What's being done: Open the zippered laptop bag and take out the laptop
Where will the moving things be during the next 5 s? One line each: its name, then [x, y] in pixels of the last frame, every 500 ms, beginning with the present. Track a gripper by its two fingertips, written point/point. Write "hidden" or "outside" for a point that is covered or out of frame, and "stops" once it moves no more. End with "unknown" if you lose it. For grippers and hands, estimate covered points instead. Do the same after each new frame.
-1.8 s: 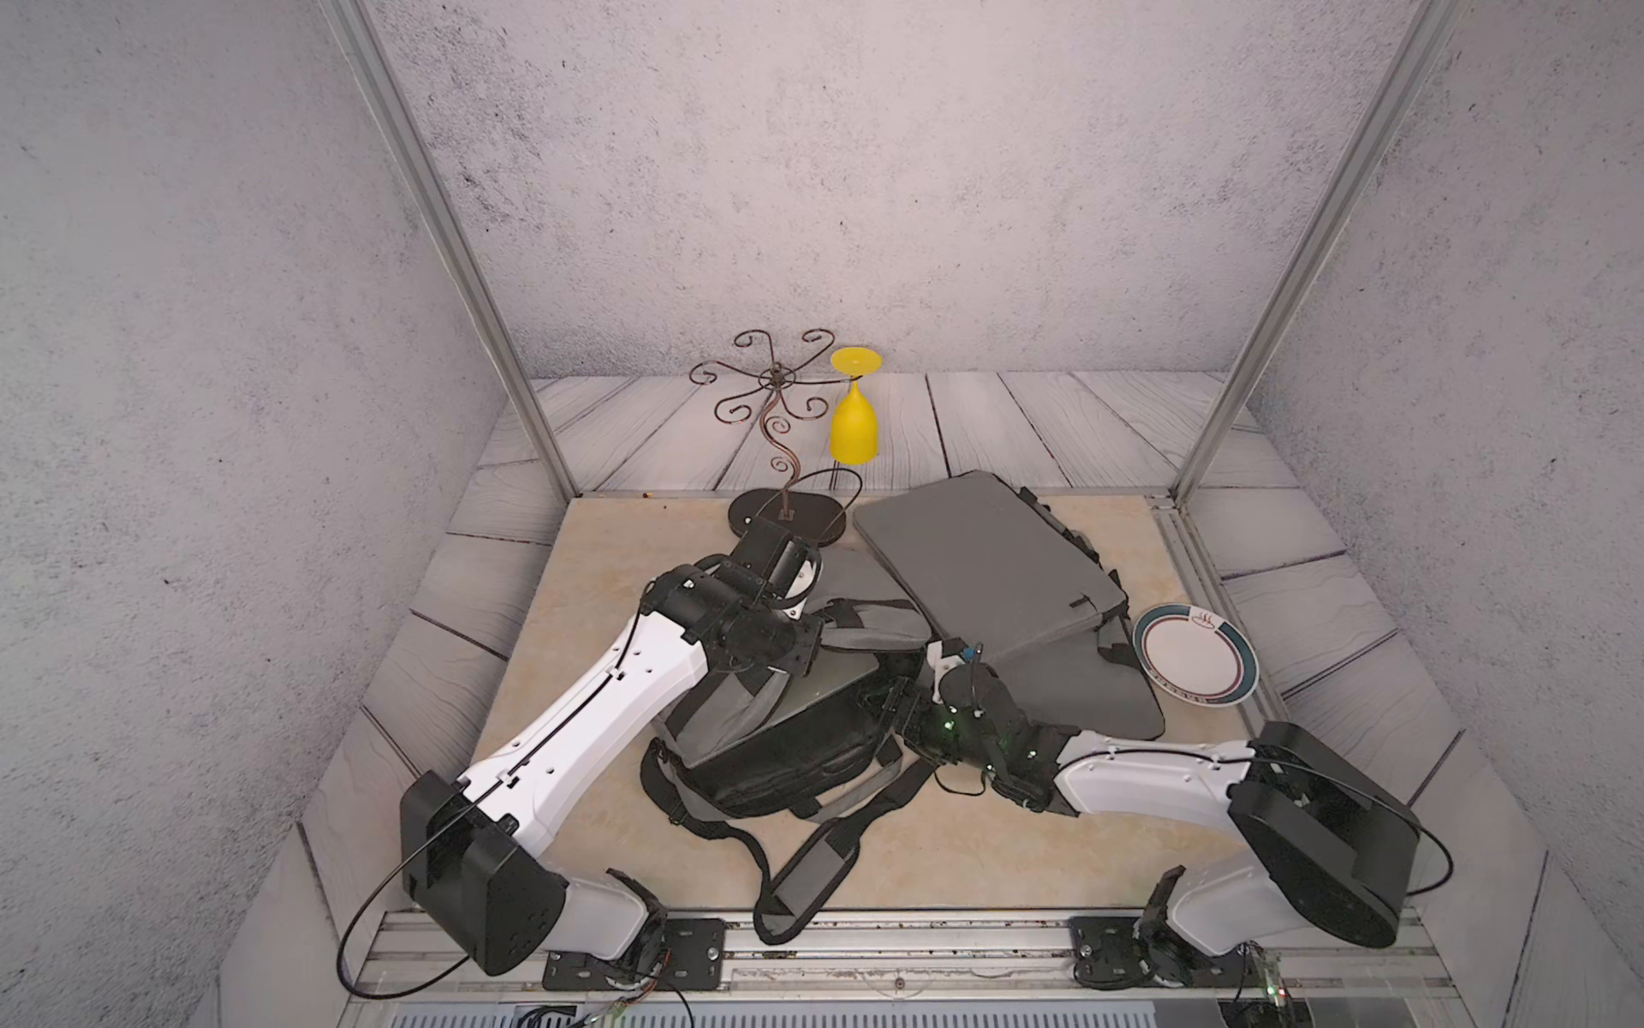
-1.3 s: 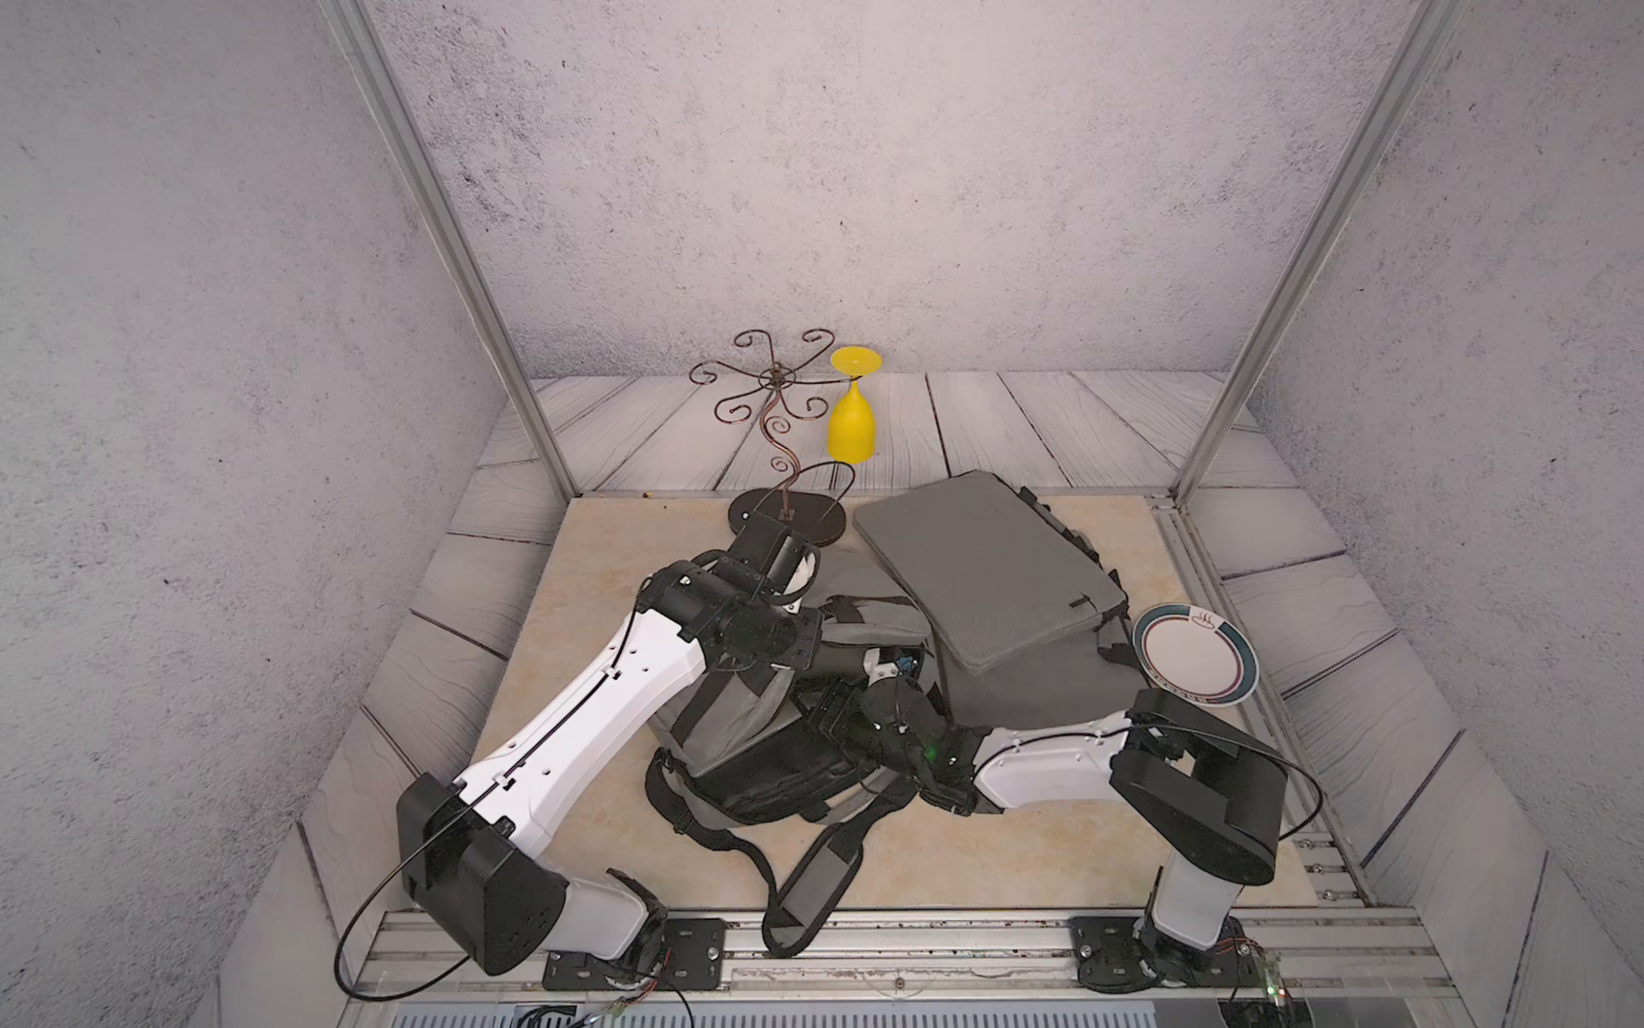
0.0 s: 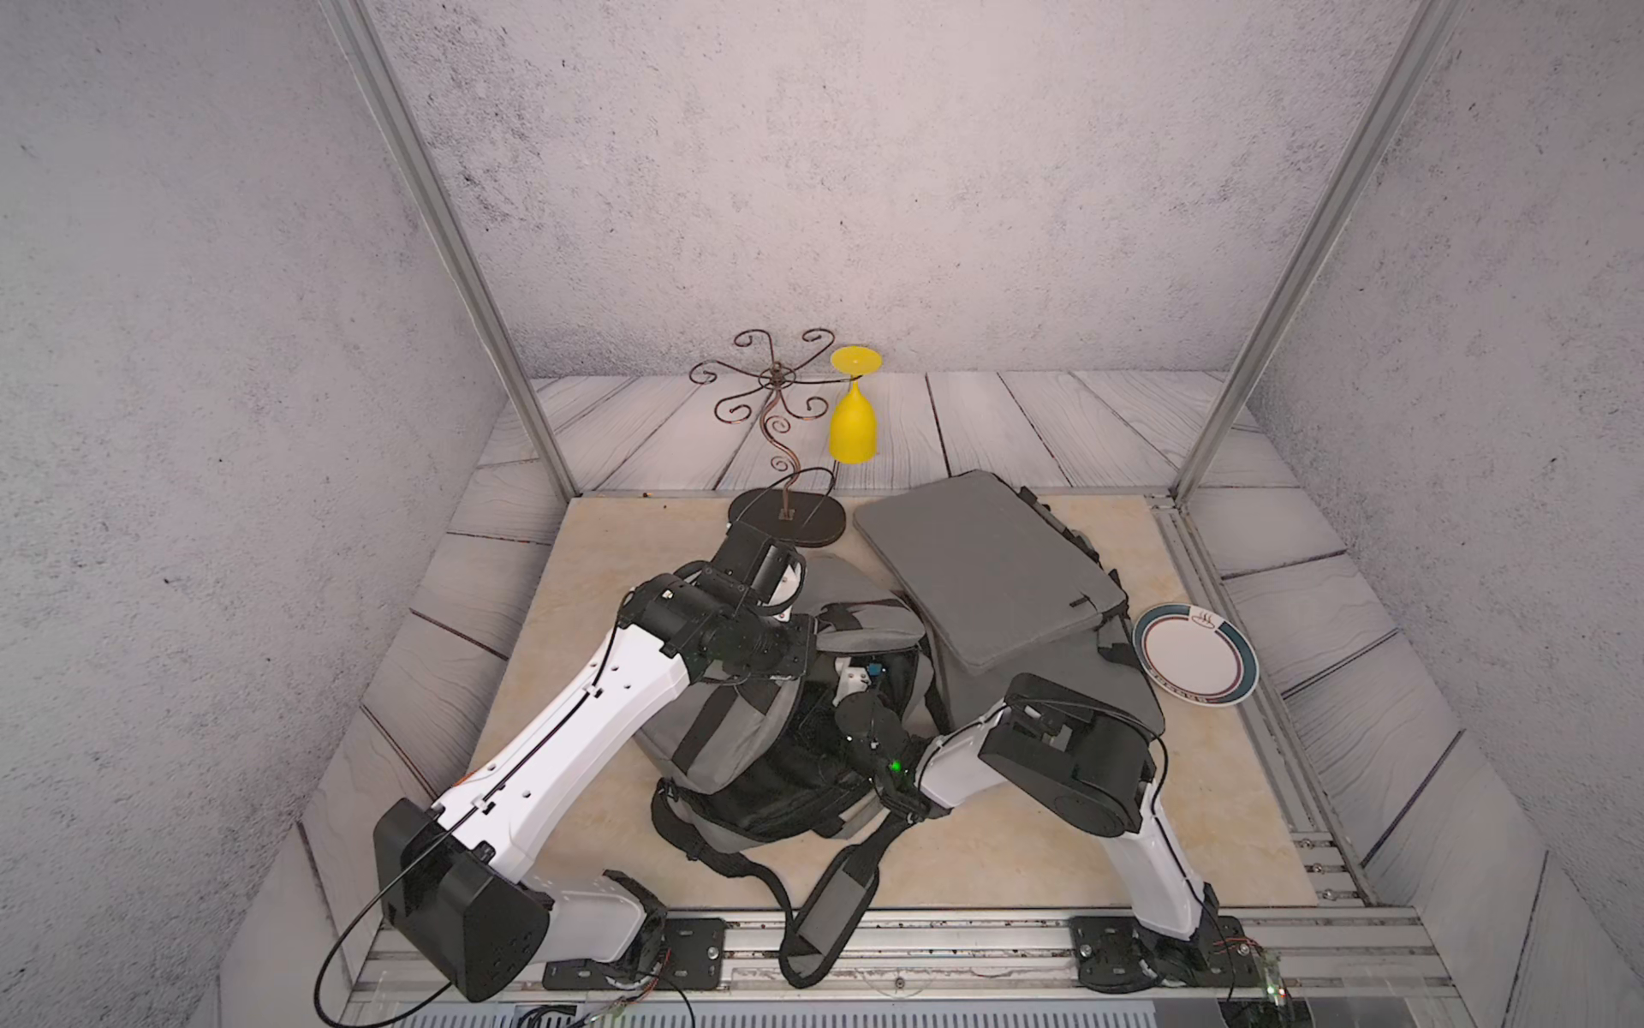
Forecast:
gray laptop bag with shoulder strap: [773, 691] [769, 687] [754, 680] [742, 674] stops
silver laptop: [771, 686] [781, 693] [825, 714] [921, 726] [979, 727] [1003, 721] [1014, 710] [1025, 699] stops
robot's left gripper: [808, 660]/[811, 660] [798, 655]/[801, 656] [777, 638]/[781, 639] [776, 643]/[781, 644] [800, 694]/[816, 700] [821, 748]/[864, 775] [844, 788]/[882, 828] [849, 796]/[882, 835] [831, 749]/[860, 783] [824, 732]/[870, 782] [826, 756]/[870, 815]
robot's right gripper: [772, 687]/[777, 695] [798, 696]/[804, 703] [847, 726]/[855, 731] [959, 710]/[968, 714] [1028, 725]/[1037, 730] [1055, 697]/[1064, 702] stops

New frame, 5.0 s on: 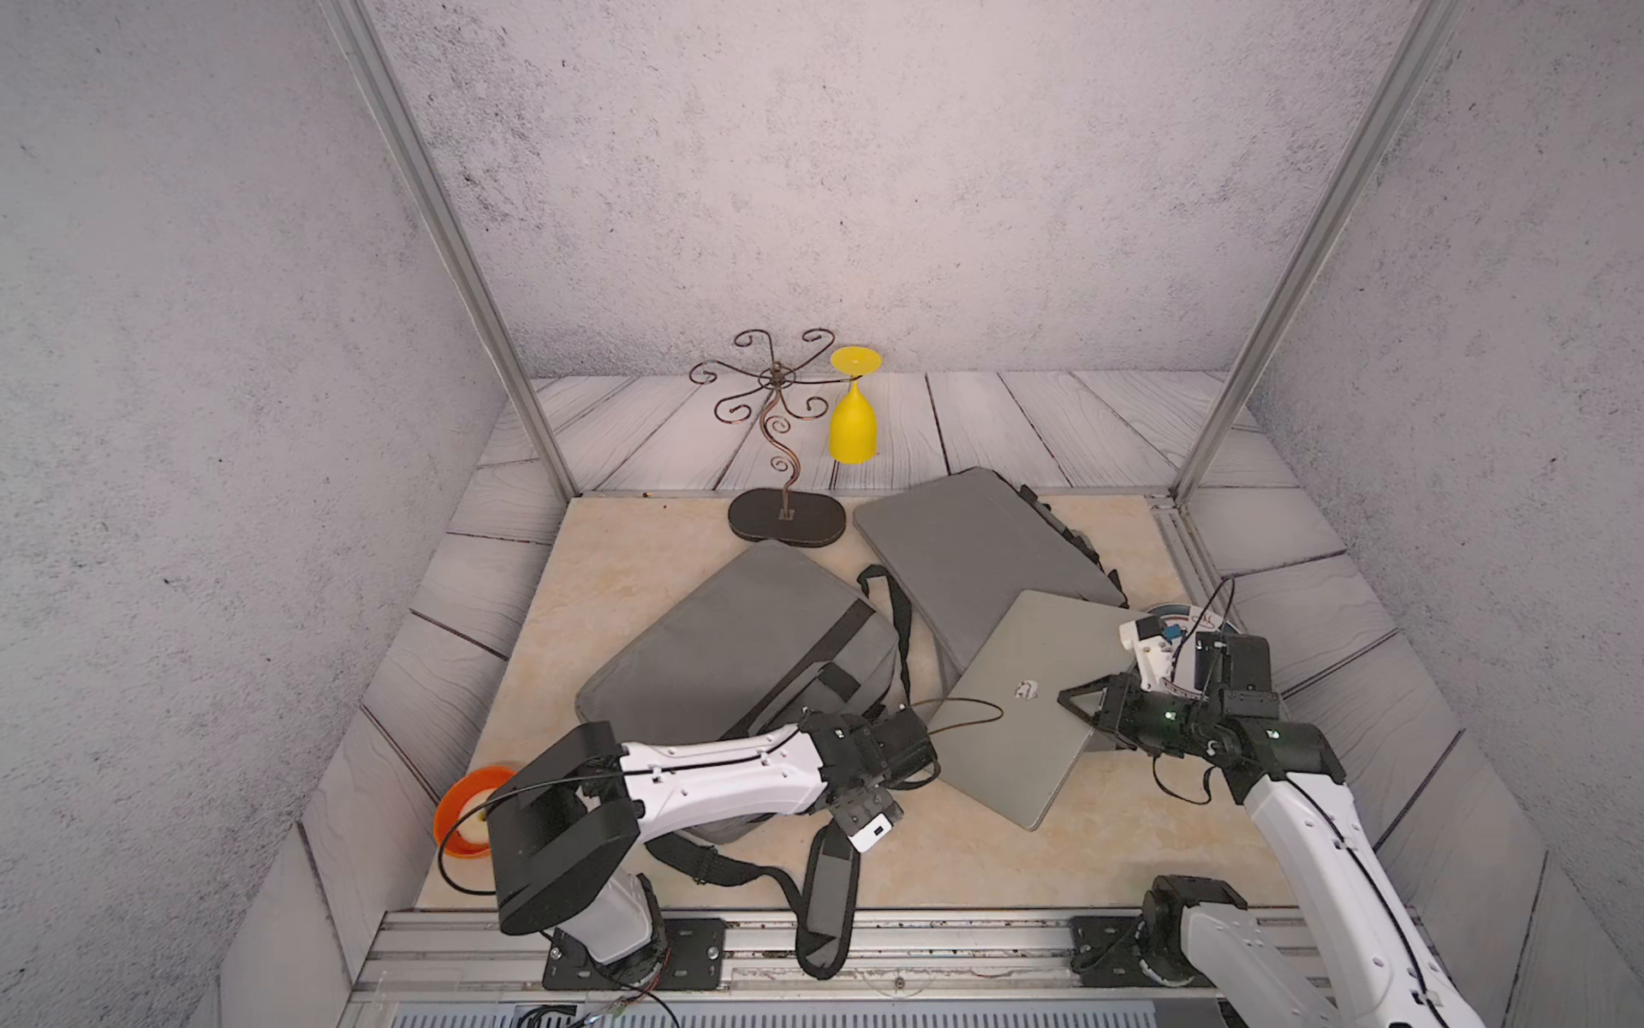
gray laptop bag with shoulder strap: [737, 686] [737, 686] [737, 686] [729, 676] [717, 675] [679, 662] [641, 623] [616, 593] [608, 584] stops
silver laptop: [1025, 699] [1025, 699] [1025, 699] [1017, 703] [1011, 702] [1005, 702] [991, 700] [958, 705] [899, 721] [842, 734] [792, 744]
robot's left gripper: [826, 756]/[870, 815] [813, 732]/[854, 786] [803, 725]/[834, 758] [814, 724]/[817, 726] [798, 688]/[801, 689] [757, 669]/[760, 670] [731, 626]/[734, 627] [698, 587]/[701, 588] [687, 565]/[690, 566] [683, 563]/[710, 569] [687, 556]/[732, 560]
robot's right gripper: [1062, 696]/[1070, 702] [1062, 696]/[1070, 702] [1061, 696]/[1070, 702] [1053, 701]/[1060, 708] [1047, 700]/[1053, 706] [1040, 699]/[1047, 705] [1029, 697]/[1036, 703] [998, 696]/[1004, 701] [938, 710]/[945, 714] [875, 726]/[881, 728] [824, 733]/[830, 735]

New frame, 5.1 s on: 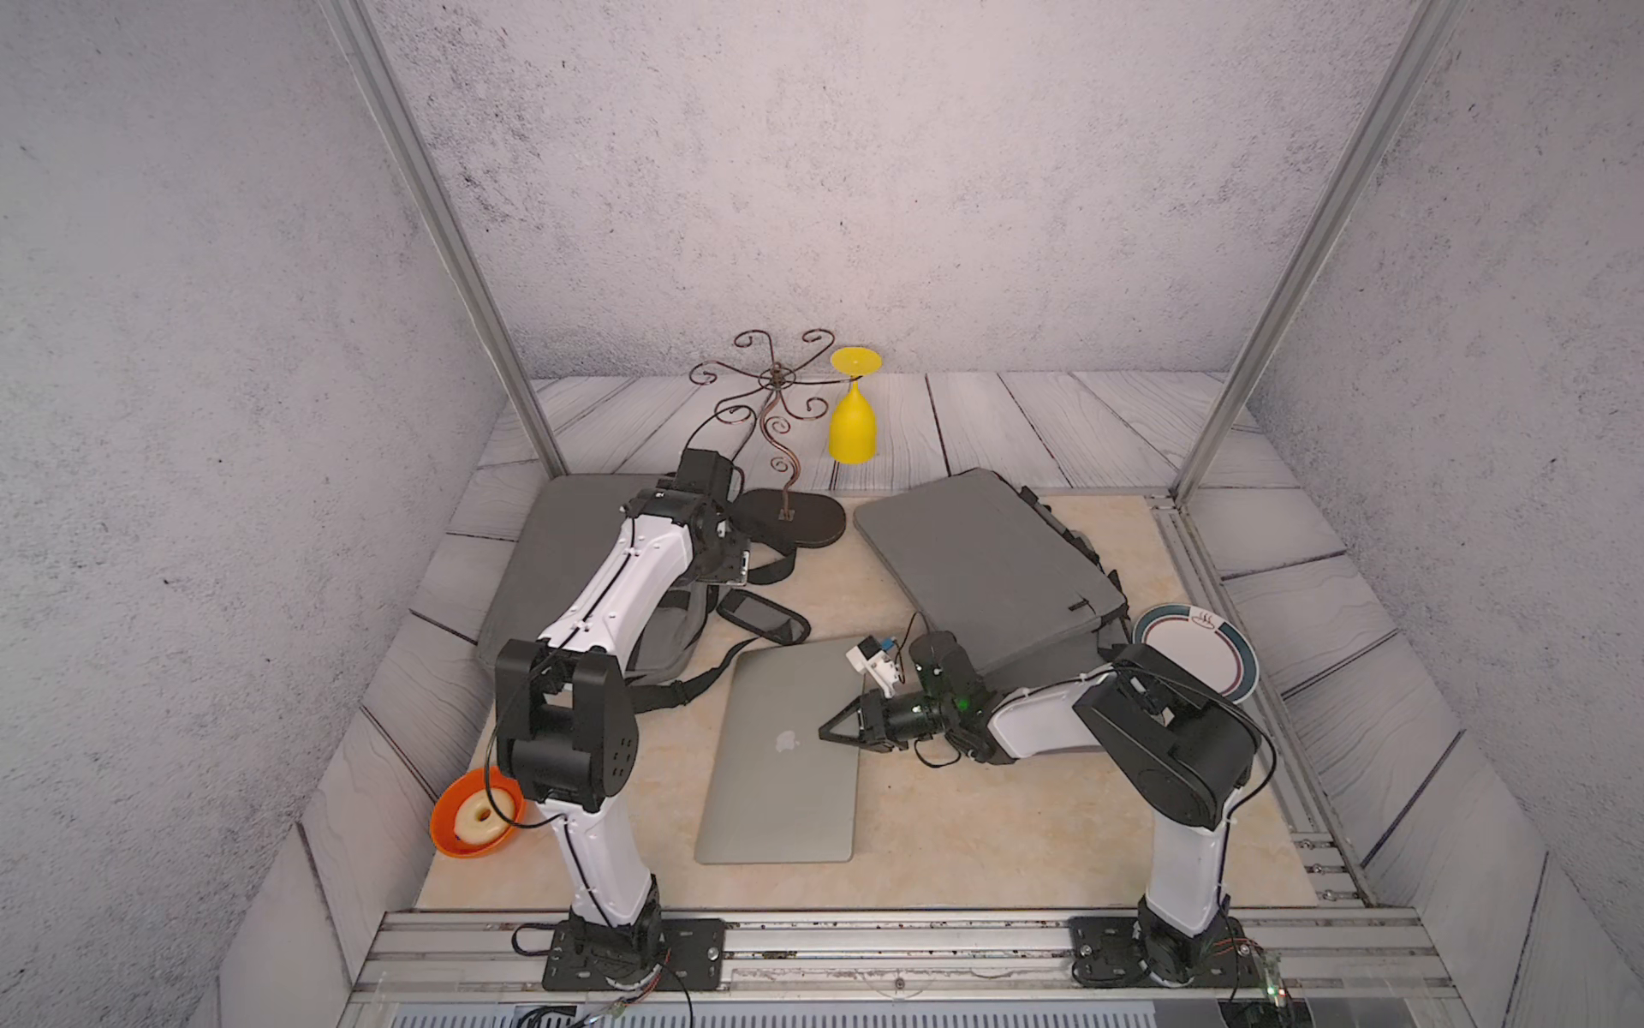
silver laptop: [786, 745] [758, 753] [742, 758] stops
robot's left gripper: [690, 570]/[736, 573] [705, 651]/[753, 647] [709, 661]/[757, 655] [723, 672]/[770, 664] [736, 677]/[780, 667] [749, 662]/[791, 653] [738, 648]/[780, 645] [702, 643]/[744, 649] [686, 623]/[732, 630] [804, 652]/[852, 653] [901, 660]/[942, 641]
robot's right gripper: [819, 734]/[825, 736] [792, 743]/[797, 745] [775, 750]/[784, 752] [763, 754]/[774, 756] [761, 756]/[779, 755] [787, 764]/[807, 762] [803, 773]/[827, 770] [849, 742]/[877, 739] [955, 649]/[1001, 655] [1066, 574]/[1122, 584] [1079, 572]/[1125, 582]

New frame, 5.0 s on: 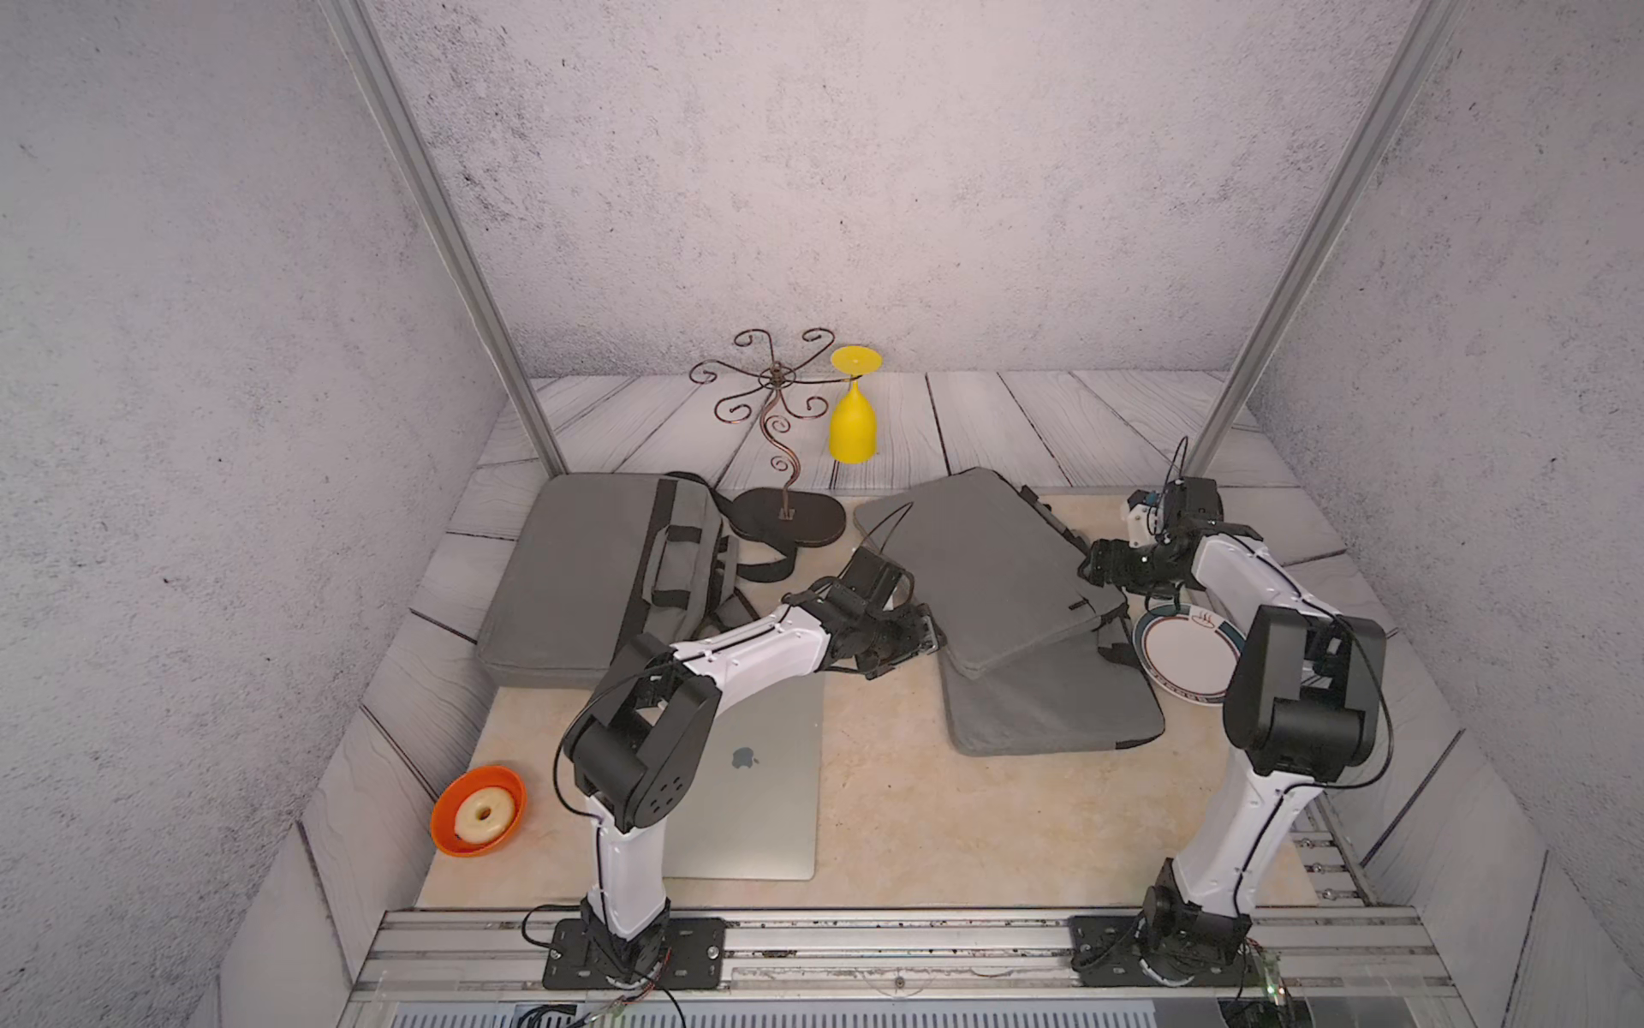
gray laptop bag with handles: [989, 565] [988, 567] [984, 572] [976, 590] [977, 609] stops
gray laptop sleeve: [1043, 676] [1040, 680] [1037, 685] [1034, 695] [1028, 712] [1015, 713] [1002, 714] stops
robot's left gripper: [905, 660]/[945, 641] [944, 655]/[972, 639] [941, 643]/[945, 641] [877, 622]/[882, 621] [856, 603]/[863, 602] [832, 575]/[862, 577] [815, 633]/[856, 624] [861, 700]/[895, 677] [888, 679]/[890, 677] [903, 662]/[906, 660] [917, 662]/[919, 659]
robot's right gripper: [1078, 572]/[1122, 581] [1075, 584]/[1094, 588] [1088, 603]/[1091, 603] [1047, 646]/[1050, 647] [978, 703]/[981, 704] [944, 704]/[954, 707] [931, 700]/[957, 704] [937, 723]/[971, 721] [928, 743]/[961, 735] [907, 753]/[930, 739] [910, 732]/[930, 722]

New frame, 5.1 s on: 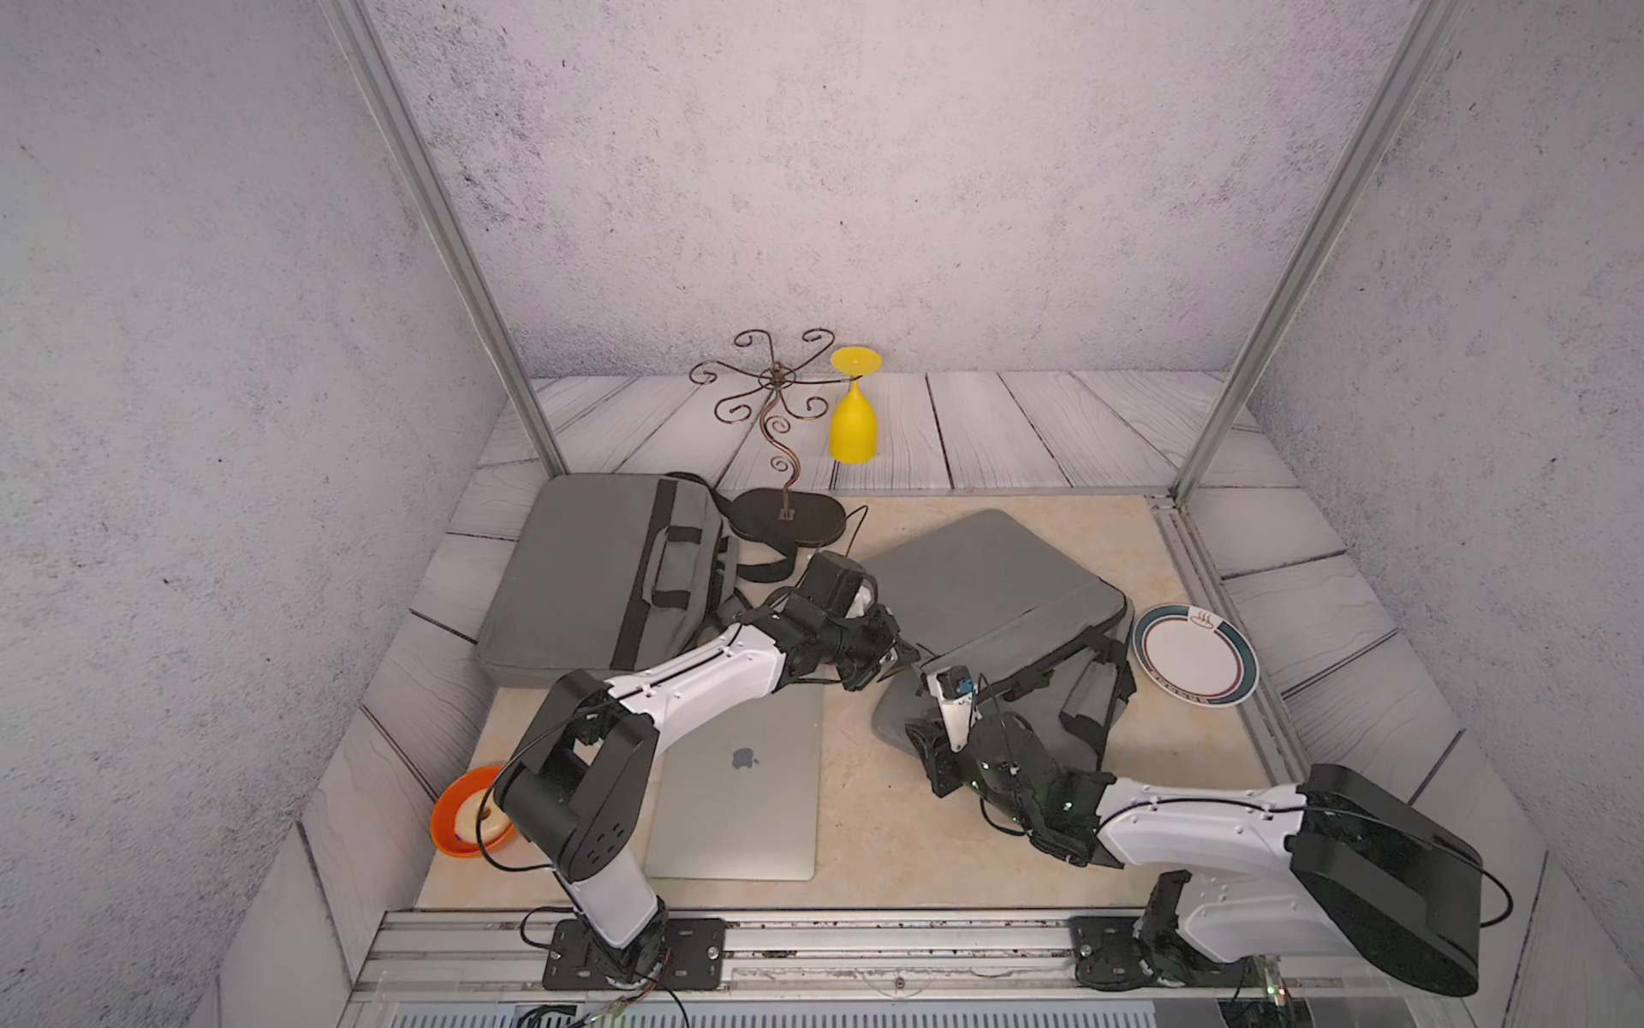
robot's left gripper: [917, 660]/[919, 658] [917, 663]/[919, 660] [919, 661]/[921, 658] [920, 665]/[922, 662] [911, 656]/[913, 654] [901, 658]/[903, 656] [891, 652]/[893, 650] [888, 649]/[890, 647] [888, 650]/[890, 648] [885, 648]/[887, 646] [877, 641]/[879, 639]
robot's right gripper: [909, 726]/[928, 716] [904, 701]/[922, 694] [907, 684]/[918, 680] [915, 688]/[917, 688] [933, 698]/[934, 697] [962, 705]/[964, 705] [979, 703]/[989, 702] [985, 719]/[1010, 709] [959, 718]/[978, 705] [961, 699]/[964, 697] [966, 696]/[967, 695]

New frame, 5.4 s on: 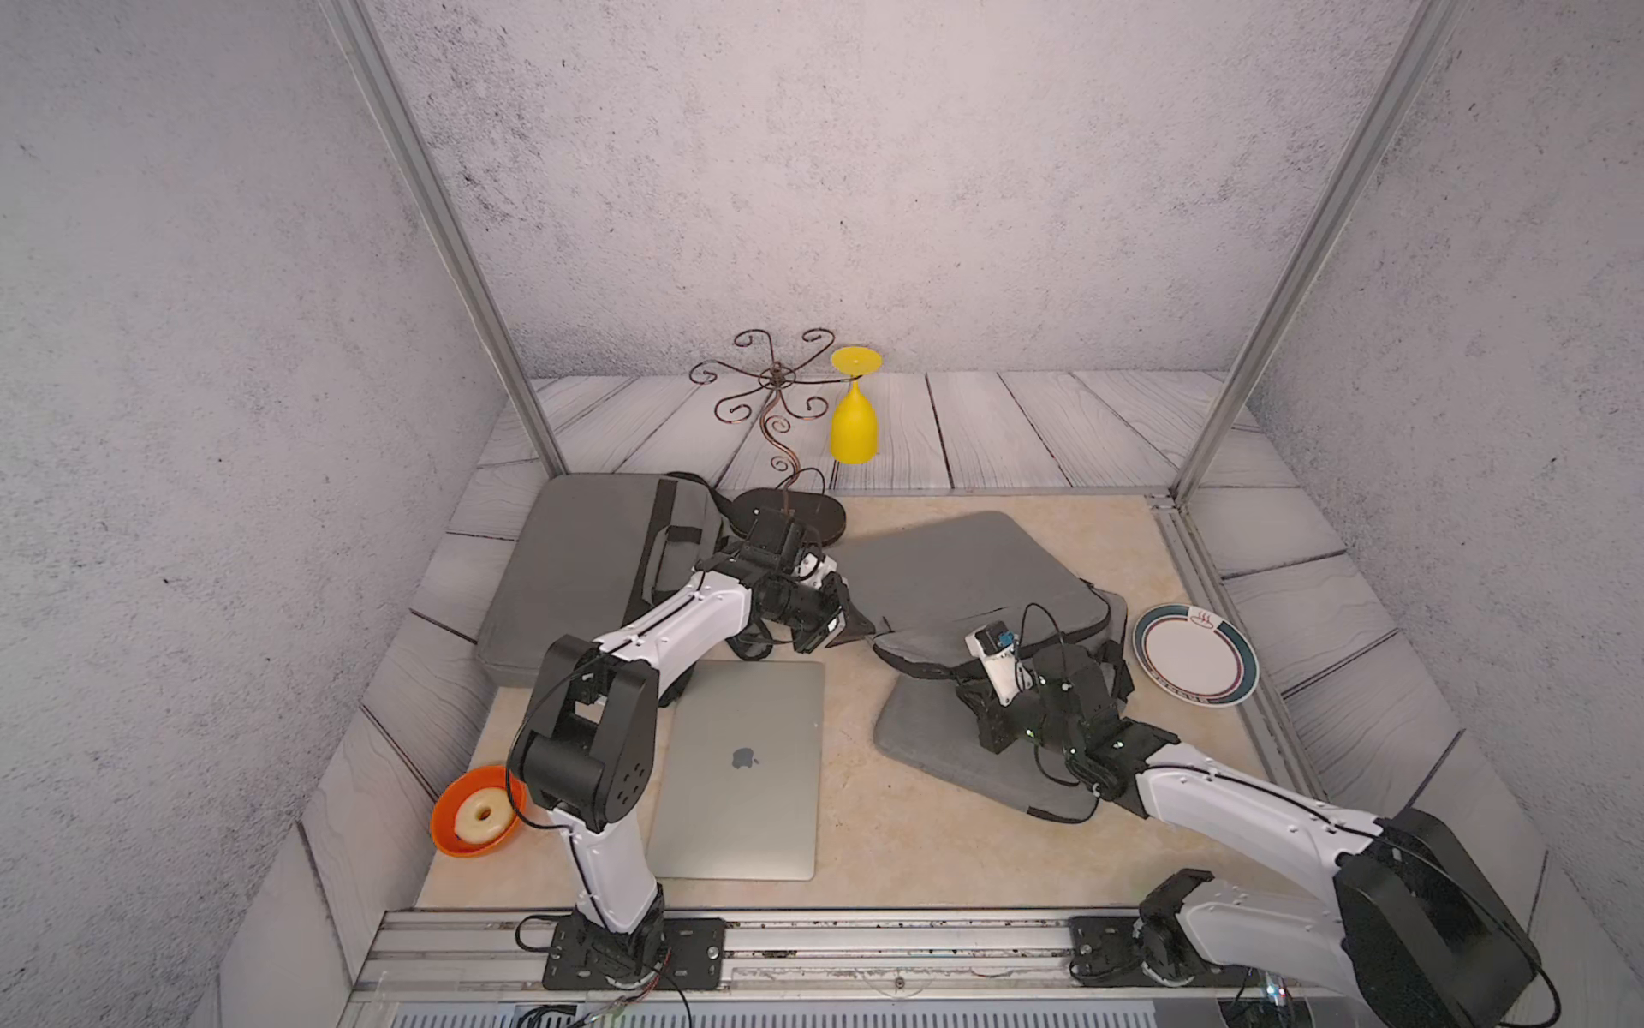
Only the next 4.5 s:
robot's left gripper: [869, 632]/[871, 630] [857, 623]/[859, 621] [857, 625]/[859, 623] [856, 623]/[858, 621] [856, 623]/[859, 621] [856, 625]/[858, 622] [857, 624]/[859, 622] [851, 627]/[854, 625] [845, 627]/[848, 625] [835, 626]/[837, 624]
robot's right gripper: [962, 690]/[964, 689] [950, 701]/[964, 692] [926, 699]/[944, 689] [918, 690]/[929, 683] [915, 683]/[920, 680] [920, 690]/[922, 688] [928, 694]/[928, 693] [959, 685]/[960, 684] [1016, 667]/[1017, 667] [1082, 646]/[1083, 646]

